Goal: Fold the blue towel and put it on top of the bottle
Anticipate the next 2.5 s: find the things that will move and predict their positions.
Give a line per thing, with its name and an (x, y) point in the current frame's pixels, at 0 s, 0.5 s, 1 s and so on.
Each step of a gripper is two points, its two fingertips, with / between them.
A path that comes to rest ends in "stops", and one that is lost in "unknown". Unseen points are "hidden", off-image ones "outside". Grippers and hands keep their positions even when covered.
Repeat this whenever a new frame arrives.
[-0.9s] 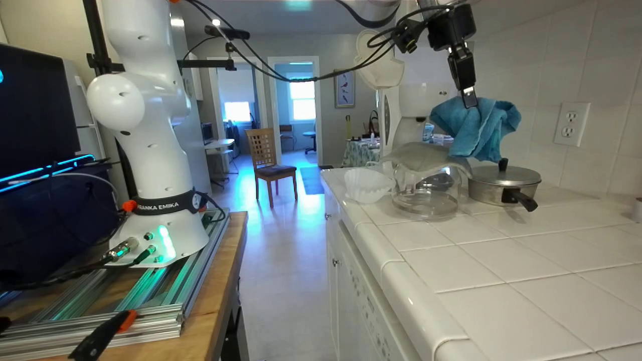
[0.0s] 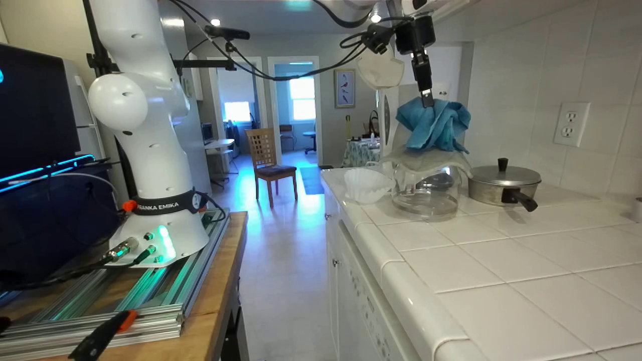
blue towel: (433, 124) (421, 136) stops
gripper: (430, 106)/(430, 106) (424, 108)/(424, 108) (423, 101)/(424, 100) (408, 95)/(408, 97) (403, 79)/(394, 86) (409, 78)/(395, 85)

